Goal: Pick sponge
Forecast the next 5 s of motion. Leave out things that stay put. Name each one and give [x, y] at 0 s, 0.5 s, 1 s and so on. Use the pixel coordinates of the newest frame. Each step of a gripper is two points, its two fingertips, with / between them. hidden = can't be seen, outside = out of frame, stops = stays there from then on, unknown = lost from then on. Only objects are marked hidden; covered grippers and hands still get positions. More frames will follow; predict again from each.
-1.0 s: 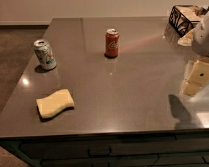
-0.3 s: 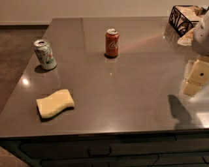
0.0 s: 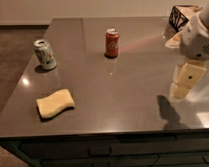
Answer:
robot gripper: [175, 101]/[167, 46] [144, 108]/[134, 51] [113, 118]/[102, 59] [90, 128]/[80, 69] [72, 133]/[65, 75] [63, 133]/[59, 79] [58, 132]/[55, 81] [58, 131]/[56, 82] [59, 130]/[56, 83] [59, 122]/[57, 90] [61, 114]/[59, 96]

